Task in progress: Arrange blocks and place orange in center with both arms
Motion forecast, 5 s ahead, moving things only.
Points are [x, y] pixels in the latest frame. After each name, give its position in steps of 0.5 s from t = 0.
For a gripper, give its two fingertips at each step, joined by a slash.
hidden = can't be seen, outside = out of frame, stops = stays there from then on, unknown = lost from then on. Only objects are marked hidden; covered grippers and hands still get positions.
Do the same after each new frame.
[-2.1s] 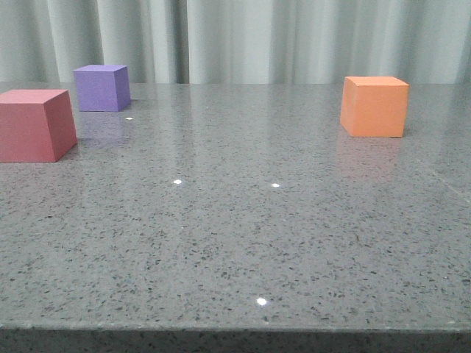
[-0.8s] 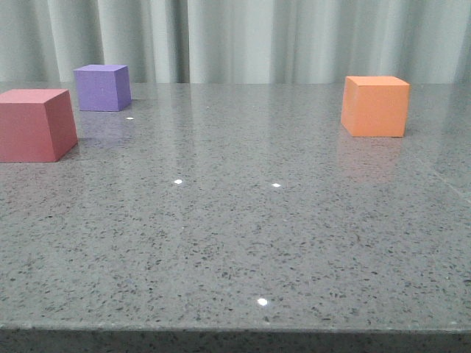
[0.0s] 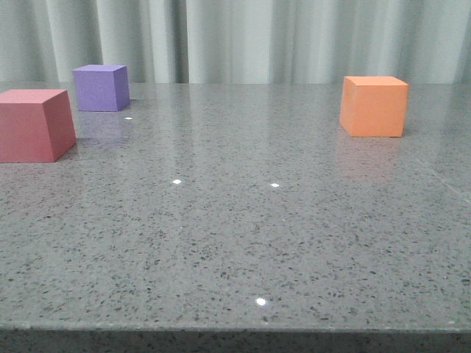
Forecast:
orange block: [375, 106] [375, 106] [375, 106] [375, 106] [375, 106] [341, 86] [253, 68] [195, 94] [195, 107] stops
right gripper: outside outside [355, 51]/[417, 54] [355, 55]/[417, 58] [350, 81]/[411, 77] [313, 76]/[373, 70] [225, 56]/[284, 56] [165, 81]/[225, 88] [168, 69]/[236, 81] outside outside

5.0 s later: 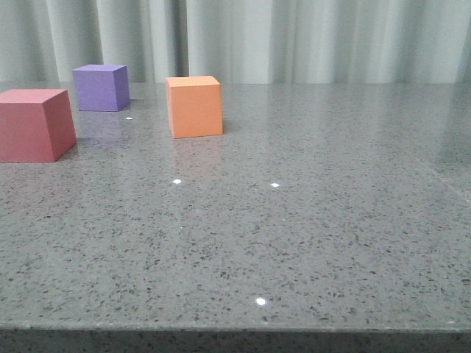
left gripper: outside outside outside outside outside outside outside outside [7, 0]/[59, 12] [102, 13]/[171, 11] [162, 36]/[240, 26]

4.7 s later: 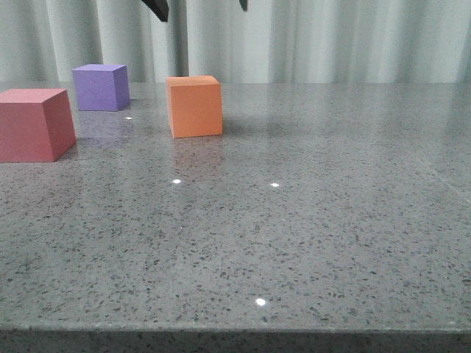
orange block: [195, 107] [195, 107] [195, 107] [196, 107] [195, 102] [131, 61] [60, 37] [62, 66] [77, 94] [79, 101] [79, 101]
left gripper: [165, 21]/[245, 11] [160, 46]/[237, 36] [161, 67]/[229, 58] [166, 85]/[223, 78] [169, 93]/[217, 89] [103, 44]/[153, 49] [30, 14]/[81, 26] [34, 46]/[82, 56] [52, 77]/[95, 84] [47, 87]/[105, 91] [40, 90]/[111, 92]

